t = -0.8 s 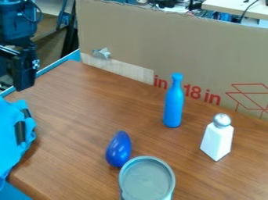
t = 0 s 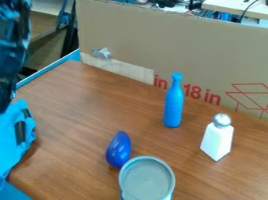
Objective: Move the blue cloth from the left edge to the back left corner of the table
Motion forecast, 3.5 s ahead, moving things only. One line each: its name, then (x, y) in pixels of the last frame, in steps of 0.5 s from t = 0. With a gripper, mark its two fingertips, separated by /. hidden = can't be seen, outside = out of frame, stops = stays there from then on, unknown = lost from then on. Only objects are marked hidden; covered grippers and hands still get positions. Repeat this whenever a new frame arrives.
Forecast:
blue cloth: (3, 138) (3, 138) (8, 141) (44, 110) (66, 91) (66, 91) stops
black robot gripper: (0, 99)/(1, 112) (0, 127)/(0, 138) (0, 134)/(4, 144) (37, 104)/(48, 111) (58, 81)/(73, 87) (53, 68)/(70, 76) (48, 55)/(67, 65) (44, 45)/(64, 56)

